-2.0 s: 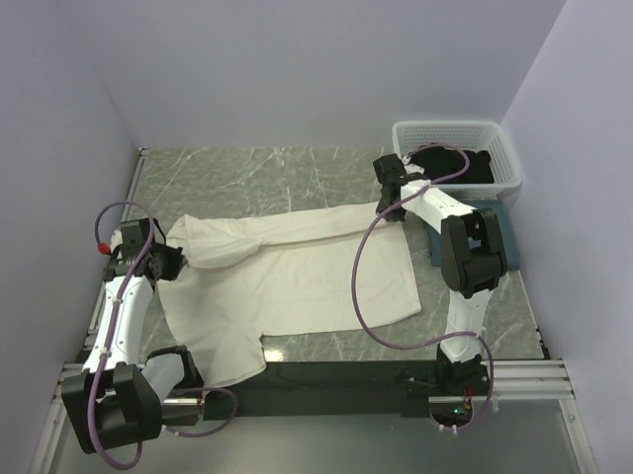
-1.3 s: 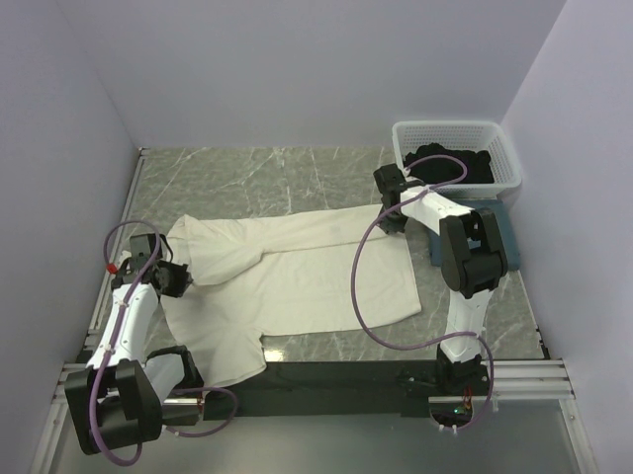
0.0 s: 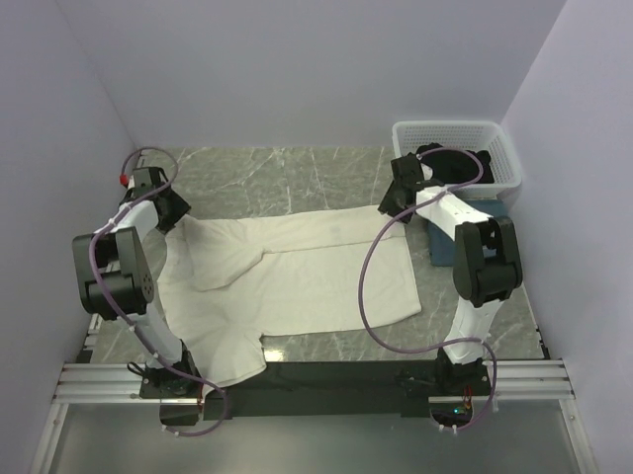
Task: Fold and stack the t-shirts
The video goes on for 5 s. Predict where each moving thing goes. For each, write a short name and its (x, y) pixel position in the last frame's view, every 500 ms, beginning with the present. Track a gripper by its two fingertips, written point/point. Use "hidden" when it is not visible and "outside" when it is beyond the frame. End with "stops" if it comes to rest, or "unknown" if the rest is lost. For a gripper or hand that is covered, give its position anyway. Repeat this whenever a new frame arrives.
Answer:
robot's left gripper: (175, 225)/(188, 212) (188, 219)/(191, 216) (176, 220)/(176, 220) (167, 226)/(174, 219) (171, 225)/(190, 207) (233, 258)/(252, 254) (228, 256)/(242, 255) (210, 241)/(226, 240) (207, 241)/(225, 237) (252, 256)/(257, 256) (239, 257)/(247, 258)
robot's right gripper: (383, 212)/(395, 218) (378, 218)/(389, 225) (377, 222)/(388, 228) (377, 221)/(388, 228) (376, 207)/(390, 213) (375, 223)/(389, 228) (374, 226)/(388, 231) (374, 226)/(388, 231) (374, 226)/(388, 231) (372, 226)/(386, 232) (373, 232)/(387, 237)

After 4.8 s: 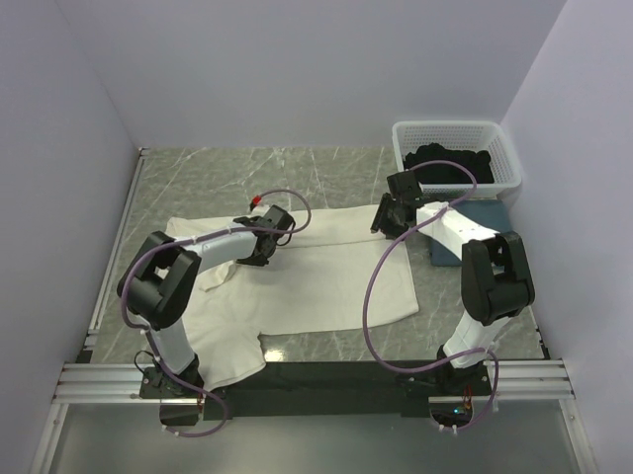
robot's left gripper: (243, 259)/(250, 260) (235, 253)/(244, 254) (236, 253)/(237, 254) (249, 258)/(249, 258) (257, 265)/(271, 267) (204, 271)/(219, 262) (200, 286)/(208, 279) (202, 286)/(202, 286) (199, 289)/(202, 287) (161, 255)/(173, 237) (165, 227)/(173, 216)
robot's right gripper: (373, 230)/(387, 236) (373, 232)/(387, 237) (373, 232)/(387, 237) (373, 232)/(387, 237) (373, 232)/(387, 237) (372, 232)/(386, 237) (371, 232)/(385, 237) (371, 232)/(385, 237) (371, 231)/(385, 237) (387, 220)/(400, 228) (390, 219)/(401, 228)

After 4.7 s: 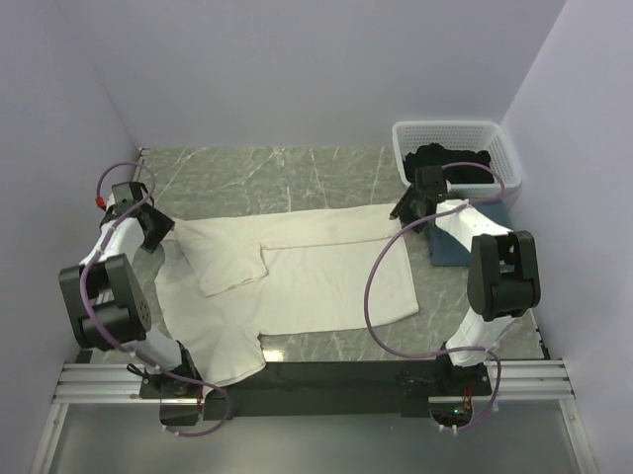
white t-shirt: (278, 282) (278, 282) (278, 282) (278, 282) (278, 282) (276, 282) (276, 282) (276, 282) (276, 276) (277, 259) (278, 243)
robot's left gripper: (161, 243)/(171, 229) (167, 227)/(174, 217) (173, 230)/(177, 225) (176, 232)/(177, 231) (178, 232)/(181, 229) (169, 240)/(169, 240) (163, 247)/(173, 233) (187, 249)/(210, 229) (204, 259)/(227, 242) (211, 222)/(234, 206) (198, 224)/(221, 204)
robot's right gripper: (391, 217)/(403, 226) (389, 221)/(399, 230) (388, 223)/(398, 232) (388, 223)/(397, 232) (388, 224)/(397, 232) (388, 224)/(397, 232) (390, 225)/(399, 232) (363, 228)/(377, 231) (355, 240)/(369, 241) (353, 211)/(366, 213) (364, 223)/(378, 225)

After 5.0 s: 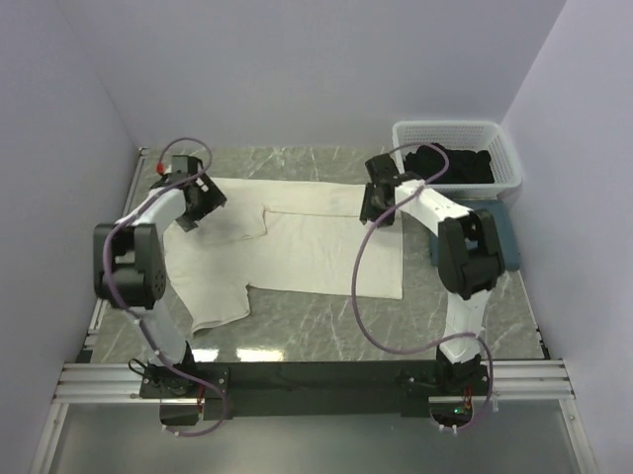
white t-shirt: (278, 243) (278, 243) (282, 240) (282, 240) (282, 240) (282, 240) (280, 241) (278, 242) (276, 237) (278, 229) (279, 224)
robot's left gripper: (198, 224)/(221, 204) (168, 239)/(190, 215) (164, 269)/(184, 244) (167, 280)/(182, 261) (173, 286)/(181, 278) (176, 280)/(176, 280) (175, 280)/(175, 280) (171, 279)/(171, 279) (164, 265)/(164, 265) (169, 242)/(169, 242) (176, 229)/(176, 229)
robot's right gripper: (364, 223)/(378, 225) (375, 260)/(388, 264) (385, 246)/(397, 250) (382, 253)/(396, 258) (388, 265)/(402, 270) (394, 278)/(410, 285) (394, 284)/(408, 290) (402, 291)/(402, 291) (400, 274)/(400, 274) (399, 249)/(399, 249) (404, 239)/(404, 239)

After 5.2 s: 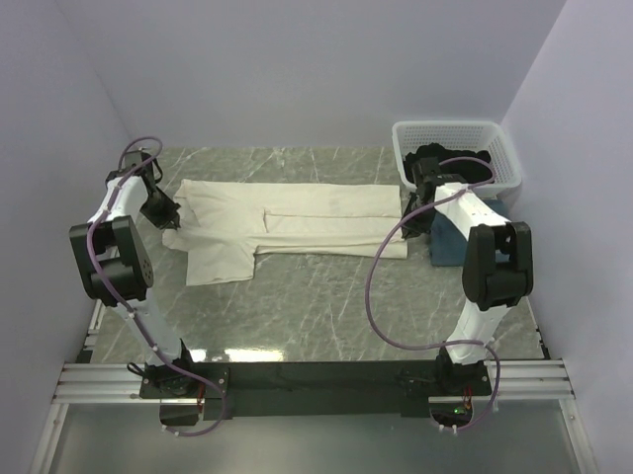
robot's left gripper: (178, 227)/(178, 227) (181, 222)/(181, 222) (179, 220)/(183, 217) (171, 239)/(192, 219) (190, 287)/(208, 273) (193, 277)/(203, 270) (203, 249)/(203, 249) (215, 200)/(215, 200) (226, 182)/(226, 182) (232, 178)/(232, 178) (232, 175)/(232, 175)
robot's right gripper: (405, 237)/(405, 237) (404, 230)/(404, 230) (402, 229)/(405, 231) (395, 218)/(405, 222) (368, 242)/(378, 245) (367, 248)/(377, 251) (368, 246)/(378, 249) (366, 238)/(376, 241) (362, 236)/(369, 238) stops

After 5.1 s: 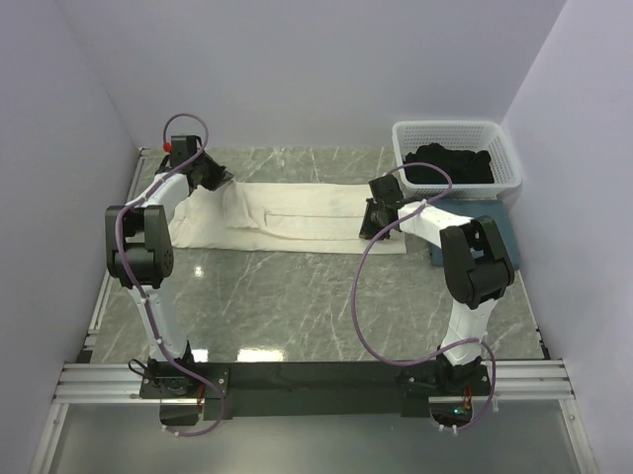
robot's left gripper: (232, 175)/(232, 175) (231, 170)/(231, 170) (230, 172)/(230, 172) (221, 182)/(233, 165) (240, 201)/(248, 197) (283, 239)/(289, 238) (285, 243)/(290, 242) (285, 243)/(291, 242) (286, 243)/(291, 242) (288, 235)/(294, 233) (290, 232)/(296, 231)
robot's right gripper: (360, 235)/(366, 237) (363, 236)/(369, 238) (372, 226)/(377, 228) (375, 226)/(385, 229) (372, 234)/(380, 237) (369, 239)/(375, 241) (369, 239)/(374, 240) (369, 225)/(375, 227) (373, 202)/(380, 204) (374, 220)/(380, 223) (374, 231)/(380, 234)

